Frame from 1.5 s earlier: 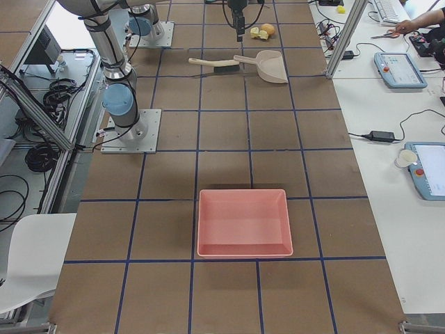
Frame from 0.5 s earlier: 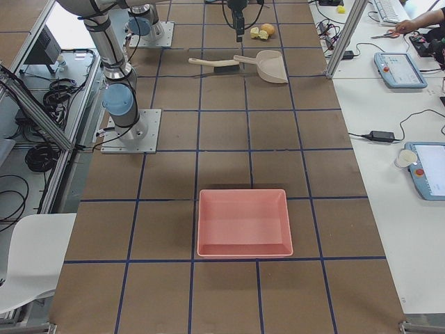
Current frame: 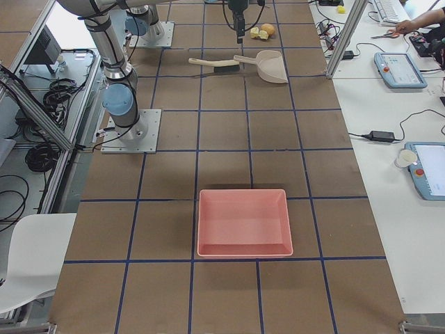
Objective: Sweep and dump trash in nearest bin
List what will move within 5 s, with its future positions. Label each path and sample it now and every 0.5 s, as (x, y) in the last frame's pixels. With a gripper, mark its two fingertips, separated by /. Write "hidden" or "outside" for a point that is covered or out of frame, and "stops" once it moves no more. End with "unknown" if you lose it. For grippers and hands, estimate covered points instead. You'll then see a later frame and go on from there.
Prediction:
beige dustpan: (269, 65) (269, 65) (269, 65) (269, 65) (269, 65) (270, 67) (273, 62) (279, 53) (276, 34) (272, 18) (265, 10)
robot's left gripper: (241, 17)/(240, 26) (244, 37)/(242, 45) (244, 49)/(243, 58) (242, 54)/(242, 63) (242, 57)/(241, 66) (242, 62)/(241, 66) (245, 59)/(245, 63) (251, 46)/(251, 49) (253, 24)/(251, 28) (248, 2)/(244, 4) outside

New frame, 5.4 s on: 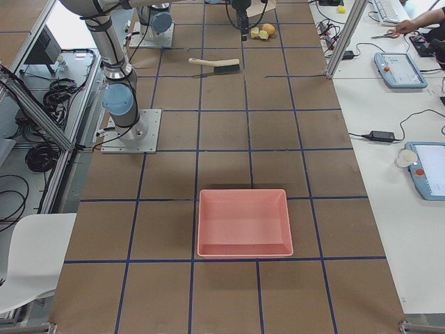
beige dustpan: (259, 4) (259, 8) (258, 11) (258, 14) (256, 17) (255, 20) stops
beige hand brush with black bristles: (218, 65) (218, 65) (218, 65) (218, 65) (218, 65) (218, 65) (218, 65) (218, 65) (221, 61) (229, 53) (236, 45)
robot's left gripper: outside outside outside outside outside/(248, 0) (253, 4)/(249, 4) stops
robot's right gripper: (241, 27)/(244, 40) (241, 28)/(244, 41) (240, 27)/(243, 40) (224, 25)/(225, 37) (202, 36)/(206, 47) (194, 42)/(196, 52) (190, 47)/(192, 56) (191, 55)/(195, 64) (195, 60)/(198, 66) (197, 62)/(198, 64) (210, 46)/(210, 49)

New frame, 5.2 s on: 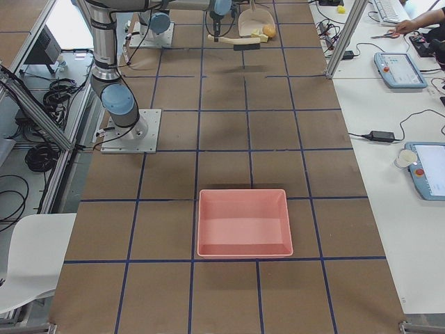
beige hand brush with black bristles: (238, 42) (248, 40) (257, 38) (266, 35) (258, 32) (254, 27) (251, 23) (250, 21) (252, 22) (255, 23) (255, 27)
round orange-brown lump: (268, 31) (268, 30) (268, 30) (268, 30) (264, 26) hidden hidden hidden hidden (258, 19) (258, 18)
pale bread chunk: (255, 34) (255, 34) (255, 34) (255, 33) (250, 29) hidden hidden hidden hidden (246, 29) (246, 28)
yellow sponge piece: (263, 38) hidden hidden hidden hidden hidden hidden (258, 28) (259, 30) (261, 32) hidden
robot's right gripper: (215, 41)/(215, 44) (233, 30)/(233, 32) (243, 31)/(243, 33) (245, 34)/(246, 37) (240, 35)/(241, 38) (231, 27)/(232, 30) (228, 22)/(229, 25) (231, 23)/(232, 25) (233, 27)/(234, 30) stops

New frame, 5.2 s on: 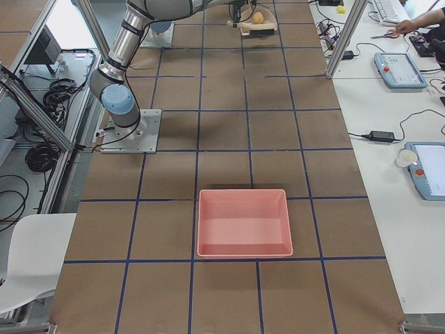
beige dustpan: (257, 21) (261, 11) (264, 6) hidden hidden hidden hidden hidden hidden hidden hidden
beige hand brush with black bristles: (254, 29) (249, 39) (241, 49) (230, 59) (223, 66) stops
round orange-brown lump: (258, 18) (259, 10) (260, 6) hidden hidden hidden hidden hidden hidden hidden hidden
pale bread chunk: (246, 27) (250, 17) (253, 11) hidden hidden hidden hidden hidden hidden hidden hidden
robot's left gripper: (251, 7)/(246, 7) (251, 5)/(247, 6) outside/(245, 1) outside outside outside outside outside outside stops
robot's right gripper: (234, 26)/(235, 29) (230, 32)/(231, 35) (218, 45)/(217, 48) (204, 56)/(204, 59) (200, 64)/(200, 67) (199, 66)/(199, 69) (199, 64)/(200, 69) (208, 53)/(208, 62) (223, 44)/(225, 53) (235, 38)/(239, 49) (234, 36)/(238, 49)

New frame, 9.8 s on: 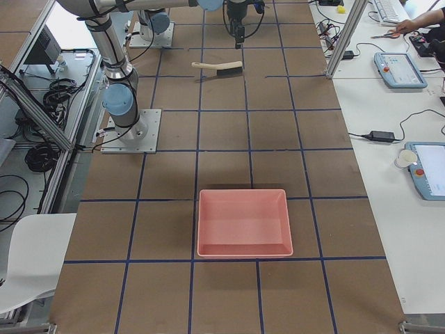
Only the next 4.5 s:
beige dustpan: hidden hidden (275, 27) (274, 40) (274, 52) (274, 63) (275, 68) stops
robot's left gripper: outside outside (247, 17)/(245, 20) (248, 37)/(247, 40) (245, 51)/(245, 55) (247, 56)/(247, 60) (248, 55)/(248, 61) (251, 38)/(251, 47) (243, 6)/(243, 14) outside

